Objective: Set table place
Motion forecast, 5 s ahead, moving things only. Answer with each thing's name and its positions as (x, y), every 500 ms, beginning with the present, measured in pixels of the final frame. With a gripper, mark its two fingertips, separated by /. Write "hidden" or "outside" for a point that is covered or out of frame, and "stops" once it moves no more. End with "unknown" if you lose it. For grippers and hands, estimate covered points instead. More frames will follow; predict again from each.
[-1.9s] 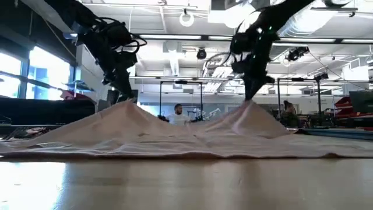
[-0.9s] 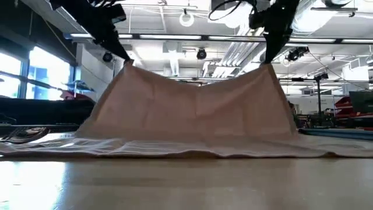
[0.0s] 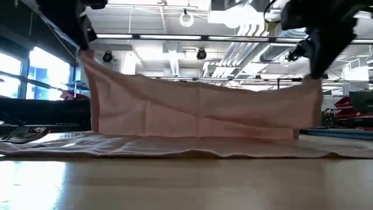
pink cloth napkin: (192, 119) (191, 131) (192, 133) (186, 138) (181, 144) (181, 144) (181, 144) (175, 142) (181, 144) (190, 145) (196, 145)
left gripper: (84, 51)/(87, 50) (55, 81)/(60, 80) (30, 103)/(36, 102) (9, 116)/(12, 114) (0, 121)/(0, 118) (30, 126)/(40, 123) (61, 131)/(74, 129) (80, 119)/(86, 119) (89, 116)/(92, 115) (96, 111)/(99, 110) (98, 113)/(101, 113)
right gripper: (312, 79)/(318, 79) (333, 87)/(338, 87) (357, 98)/(360, 98) (372, 112)/(372, 112) (348, 96)/(350, 96) (302, 70)/(321, 65) (289, 77)/(308, 73) (298, 122)/(308, 121) (305, 122)/(311, 122) (319, 129)/(325, 129) (305, 145)/(312, 145)

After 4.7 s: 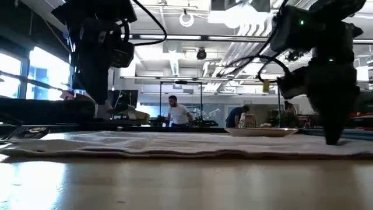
pink cloth napkin: (192, 145) (199, 145) (206, 144) (216, 149) (186, 150) (173, 151) (174, 150) (175, 149) (175, 149) (175, 149) (178, 148)
left gripper: (100, 106)/(104, 105) (96, 118)/(100, 118) (92, 131)/(96, 130) (85, 131)/(88, 131) (91, 125)/(95, 125) (84, 128)/(88, 128) (100, 101)/(104, 100) (122, 79)/(142, 78) (158, 88)/(199, 94) (200, 110)/(233, 122) (217, 116)/(240, 122)
right gripper: (329, 145)/(335, 145) (289, 145)/(297, 145) (250, 146)/(259, 145) (254, 119)/(261, 119) (206, 139)/(214, 140) (279, 136)/(285, 136) (295, 123)/(300, 123) (296, 112)/(302, 120) (309, 100)/(320, 118) (328, 88)/(343, 108) (341, 87)/(356, 111)

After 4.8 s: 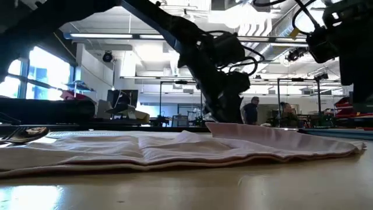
pink cloth napkin: (175, 149) (183, 146) (191, 142) (198, 138) (201, 134) (203, 120) (182, 93) (186, 70) (196, 78) (211, 72) (206, 77)
left gripper: (214, 123)/(240, 130) (221, 106)/(239, 110) (228, 89)/(238, 90) (231, 73)/(234, 71) (220, 64)/(224, 62) (207, 38)/(211, 36) (183, 0)/(186, 0) outside (152, 30)/(156, 29) (103, 16)/(108, 14) outside
right gripper: (345, 85)/(361, 113) (336, 90)/(348, 107) (327, 94)/(335, 101) (317, 105)/(322, 105) (309, 127)/(315, 128) (286, 93)/(291, 93) (231, 32)/(235, 31) (219, 12)/(223, 11) (232, 38)/(236, 37) (276, 25)/(285, 25) (332, 8)/(344, 8)

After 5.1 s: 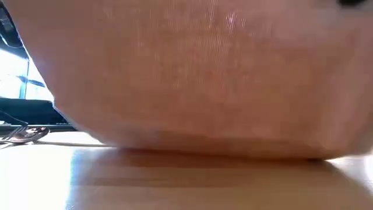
pink cloth napkin: (204, 79) (221, 153) (192, 169) (192, 169) (192, 169) (192, 169) (192, 168) (191, 167) stops
left gripper: outside (0, 134)/(20, 82) (96, 59)/(132, 54) (149, 95)/(156, 89) (150, 114)/(156, 110) (152, 132)/(156, 131) (153, 124)/(156, 122) (146, 106)/(149, 105) (129, 88)/(133, 87) (76, 65)/(86, 66) (15, 70)/(19, 70)
right gripper: (344, 5)/(356, 5) (351, 120)/(367, 121) (274, 61)/(309, 65) (237, 83)/(244, 90) (231, 108)/(236, 112) (225, 132)/(228, 134) (221, 123)/(224, 123) (226, 113)/(230, 114) (240, 102)/(244, 103) (289, 89)/(294, 89) (319, 94)/(325, 95)

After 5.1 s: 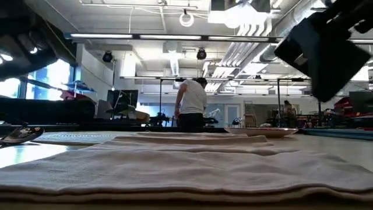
left gripper: (0, 79)/(0, 79) (108, 89)/(113, 86) (129, 121)/(133, 119) (126, 121)/(131, 119) (129, 123)/(134, 122) (139, 129)/(144, 128) (147, 133)/(152, 132) (154, 126)/(158, 125) (151, 130)/(155, 128) (149, 134)/(153, 133) (149, 134)/(153, 133)
right gripper: (319, 101)/(326, 101) (228, 96)/(232, 99) (224, 112)/(228, 114) (236, 112)/(239, 113) (239, 106)/(243, 109) (229, 92)/(236, 98) (223, 83)/(230, 92) (223, 85)/(229, 93) (222, 105)/(229, 110) (222, 130)/(230, 132) (224, 132)/(230, 134)

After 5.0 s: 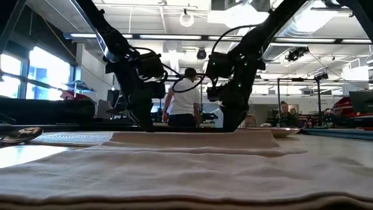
pink cloth napkin: (189, 169) (198, 167) (201, 124) (204, 89) (212, 80) (230, 94) (248, 108) (266, 125) (277, 135) stops
round woven placemat: (113, 138) (114, 138) (120, 138) (123, 138) (123, 138) (122, 138) (121, 139) (120, 140) stops
left gripper: (149, 134)/(153, 133) (164, 93)/(167, 92) (161, 66)/(164, 63) (155, 42)/(158, 39) (145, 37)/(151, 31) (134, 48)/(150, 36) (136, 64)/(157, 48) (190, 102)/(201, 94) (220, 134)/(226, 131) (216, 141)/(224, 139) (214, 141)/(220, 139)
right gripper: (224, 132)/(230, 134) (223, 123)/(226, 124) (210, 64)/(213, 66) (203, 18)/(206, 18) (215, 11)/(220, 11) (243, 38)/(249, 38) (273, 67)/(281, 68) (310, 105)/(320, 107) (332, 127)/(343, 129) (326, 124)/(337, 127) (326, 124)/(337, 127)

